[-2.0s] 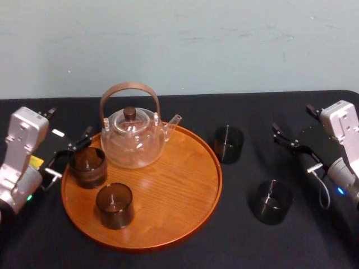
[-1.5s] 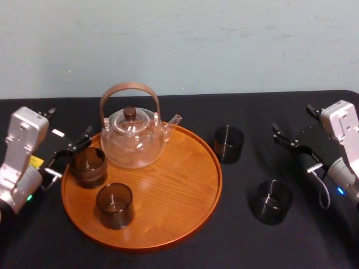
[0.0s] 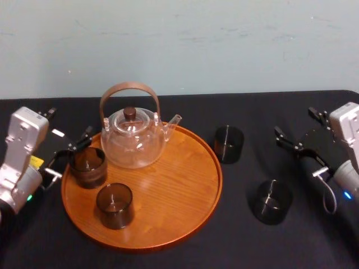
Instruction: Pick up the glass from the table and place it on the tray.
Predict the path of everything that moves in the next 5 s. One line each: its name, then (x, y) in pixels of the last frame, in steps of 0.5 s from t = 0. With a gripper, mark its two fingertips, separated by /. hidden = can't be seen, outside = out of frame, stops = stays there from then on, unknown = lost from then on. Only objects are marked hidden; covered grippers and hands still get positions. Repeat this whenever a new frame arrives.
robot's right gripper: (278, 126)/(310, 110) (287, 133)/(319, 117) (291, 150)/(323, 133) (288, 171)/(317, 151) (277, 186)/(304, 164) (268, 194)/(294, 171) (265, 197)/(290, 174) (266, 199)/(291, 177) (264, 206)/(289, 183) (262, 205)/(287, 184) (259, 205)/(284, 184)

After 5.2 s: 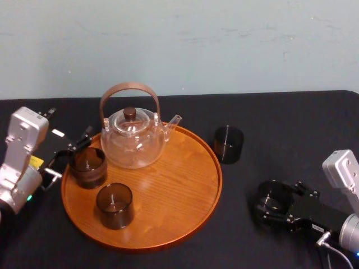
smoky glass cup: (273, 202) (273, 202) (273, 201) (274, 198) (264, 177) (241, 172) (218, 168) (199, 167) (190, 180) (182, 193) (180, 197)
robot's right gripper: (259, 206)/(283, 185) (260, 206)/(284, 185) (261, 204)/(283, 185) (261, 199)/(283, 180) (250, 180)/(272, 159) (229, 169)/(249, 147) (205, 168)/(224, 144) (185, 173)/(203, 148) (172, 187)/(189, 161) (169, 202)/(185, 176) (169, 205)/(185, 180)

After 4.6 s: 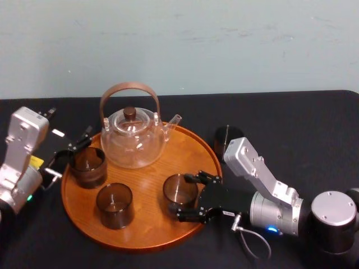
robot's right gripper: (169, 204)/(185, 178) (169, 206)/(185, 180) (170, 207)/(185, 181) (170, 208)/(187, 180) (180, 210)/(196, 181) (210, 208)/(225, 177) (237, 173)/(259, 150) (250, 156)/(276, 141) (241, 154)/(267, 139) (232, 149)/(258, 135) (224, 147)/(249, 133)

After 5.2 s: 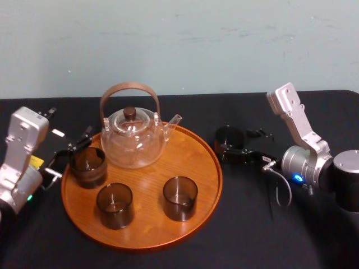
smoky glass cup: (228, 145) (228, 145) (228, 145) (229, 143) (230, 143) (236, 133) (229, 119) (204, 127) (192, 141) (192, 149) (192, 153)
robot's right gripper: (223, 145)/(247, 132) (218, 143)/(242, 129) (216, 143)/(240, 129) (217, 142)/(239, 129) (217, 142)/(239, 130) (225, 130)/(247, 117) (217, 117)/(239, 103) (189, 127)/(211, 111) (180, 142)/(200, 124) (182, 153)/(199, 133) (179, 156)/(196, 136)

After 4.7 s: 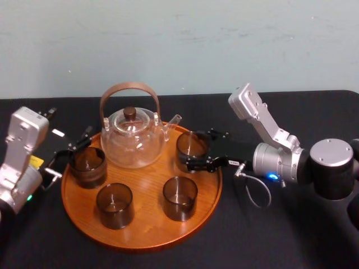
smoky glass cup: (192, 152) (192, 154) (192, 156) (191, 158) stops
robot's right gripper: (180, 155)/(197, 135) (180, 156)/(197, 137) (180, 158)/(197, 139) (181, 159)/(198, 140) (180, 160)/(199, 139) (184, 160)/(202, 139) (205, 161)/(224, 139) (230, 146)/(253, 126) (250, 119)/(278, 105) (250, 127)/(279, 116) (249, 129)/(278, 117)

